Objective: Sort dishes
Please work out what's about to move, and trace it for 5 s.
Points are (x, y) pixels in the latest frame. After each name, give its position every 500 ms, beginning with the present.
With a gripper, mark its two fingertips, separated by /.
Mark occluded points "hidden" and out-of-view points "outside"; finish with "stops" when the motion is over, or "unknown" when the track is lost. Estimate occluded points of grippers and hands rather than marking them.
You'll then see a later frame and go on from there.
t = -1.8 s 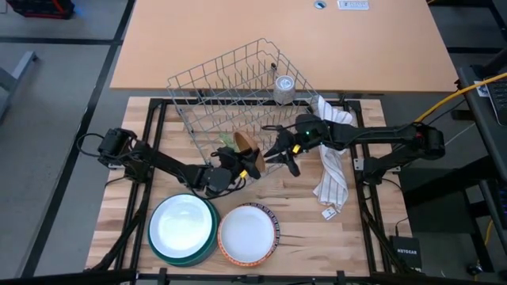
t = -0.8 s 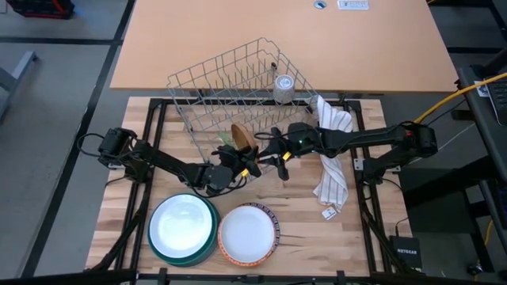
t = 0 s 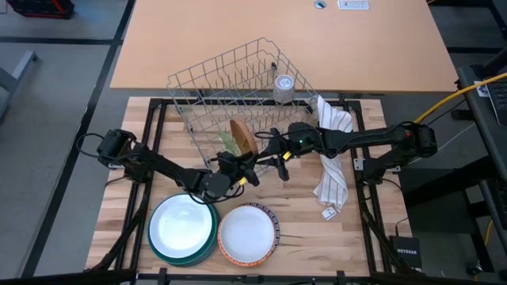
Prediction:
robot's left gripper: (255, 153)/(258, 155) (254, 152)/(258, 154) (254, 154)/(258, 157) (254, 157)/(258, 160) (248, 158)/(252, 162) (242, 163)/(246, 168) (241, 166)/(245, 171) (245, 221)/(244, 228) (222, 248)/(219, 254) (225, 246)/(221, 251) (226, 243)/(222, 248)
robot's right gripper: (256, 162)/(256, 157) (257, 163)/(256, 158) (257, 162)/(256, 157) (257, 162)/(256, 158) (257, 162)/(256, 157) (254, 156)/(254, 150) (258, 155)/(257, 150) (278, 191)/(276, 185) (279, 224)/(278, 218) (273, 233)/(273, 229) (273, 233)/(273, 228)

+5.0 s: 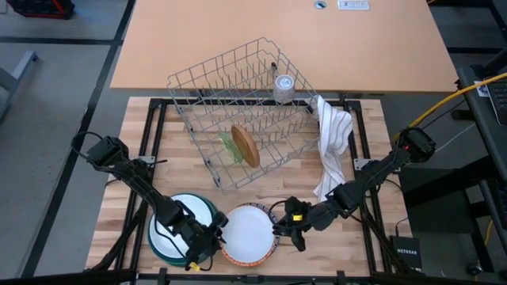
small white plate: (247, 234) (248, 234) (248, 232) (247, 226) (246, 223) stops
robot's left gripper: (226, 243)/(222, 248) (225, 242)/(221, 247) (225, 242)/(223, 244) (227, 246)/(226, 246) (231, 244)/(231, 244) stops
robot's right gripper: (273, 233)/(273, 228) (273, 233)/(273, 228) (273, 232)/(273, 228) (273, 232)/(273, 228) (274, 228)/(275, 225) (278, 213)/(281, 211) (275, 209)/(278, 208) (275, 214)/(278, 212) (274, 224)/(277, 221) (268, 220)/(271, 219) (267, 218)/(270, 217)

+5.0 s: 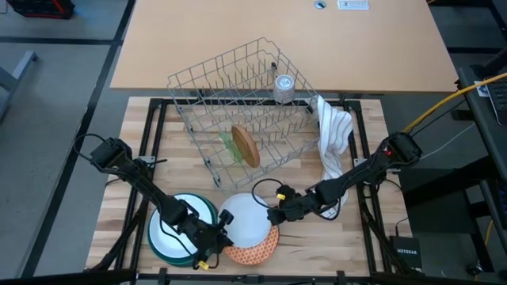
small white plate: (246, 220) (246, 221) (244, 220) (246, 216) (250, 210) (252, 203) (251, 196) (261, 171) (275, 136) (290, 100) (296, 90)
robot's left gripper: (234, 244)/(234, 244) (234, 244)/(234, 244) (234, 244)/(234, 244) (236, 252)/(236, 252) (227, 243)/(227, 243) (232, 218)/(232, 218) (232, 211)/(232, 211) (237, 217)/(237, 217) (237, 217)/(237, 217) (236, 216)/(236, 216) (236, 213)/(236, 213)
robot's right gripper: (267, 218)/(270, 217) (268, 220)/(272, 219) (265, 223)/(266, 223) (264, 223)/(264, 223) (268, 214)/(269, 213) (273, 197)/(273, 197) (274, 193)/(274, 192) (282, 173)/(282, 172) (305, 125)/(306, 124) (319, 102)/(320, 102) (326, 93)/(327, 92)

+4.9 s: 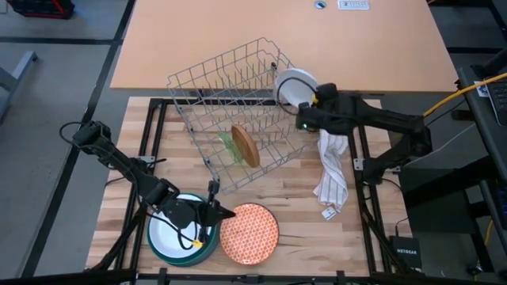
small white plate: (296, 89) (294, 93) (293, 96) (293, 98) (295, 101) (296, 103) (296, 104) (296, 104) (297, 110) (298, 115) (298, 115)
robot's left gripper: (237, 214)/(237, 214) (236, 211)/(236, 211) (234, 210)/(234, 210) (233, 209)/(233, 210) (233, 209)/(233, 209) (228, 197)/(228, 197) (238, 200)/(238, 200) (246, 193)/(246, 193) stops
robot's right gripper: (325, 94)/(326, 94) (325, 93)/(325, 92) (321, 95)/(322, 95) (318, 100)/(319, 100) (317, 106)/(318, 106) (315, 111)/(317, 110) (315, 110)/(317, 110) (315, 112)/(317, 112) (313, 118)/(316, 118) (308, 126)/(316, 124) (307, 131)/(315, 128)

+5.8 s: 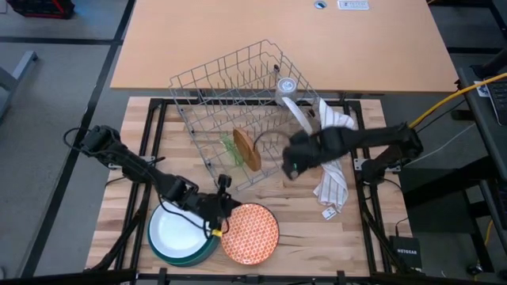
robot's left gripper: (242, 204)/(242, 204) (233, 226)/(233, 226) (232, 240)/(232, 240) (233, 250)/(229, 259) (231, 254)/(225, 261) (235, 250)/(231, 255) (236, 248)/(231, 253) (235, 248)/(233, 250) (236, 254)/(236, 255) (238, 253)/(238, 253) (241, 250)/(241, 250)
robot's right gripper: (297, 165)/(304, 160) (279, 203)/(284, 196) (277, 216)/(282, 209) (279, 221)/(283, 213) (280, 222)/(283, 214) (279, 222)/(283, 213) (279, 222)/(283, 213) (279, 222)/(283, 214) (279, 222)/(283, 214) (277, 242)/(277, 232) (268, 258)/(267, 248)

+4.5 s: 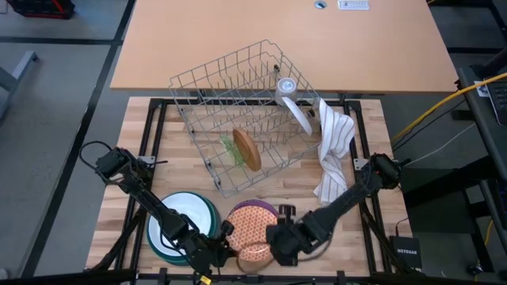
orange patterned plate: (252, 234) (256, 230) (255, 229) (255, 229) (251, 228) (251, 229) (252, 231) (254, 231) (261, 227) (281, 203) (297, 156)
robot's left gripper: (238, 253)/(238, 253) (241, 250)/(241, 250) (241, 250)/(241, 251) (242, 250)/(242, 251) (247, 242)/(244, 249) (247, 244)/(246, 245) (247, 245)/(246, 246) (248, 244)/(248, 244) (260, 239)/(260, 239) (280, 202)/(280, 202) (291, 135)/(291, 135)
robot's right gripper: (277, 242)/(277, 232) (268, 258)/(267, 248) (265, 254)/(265, 245) (262, 249)/(262, 246) (256, 251)/(256, 248) (254, 254)/(254, 250) (255, 257)/(255, 251) (257, 257)/(255, 244) (266, 232)/(266, 219) (296, 225)/(298, 212) (331, 215)/(336, 199)

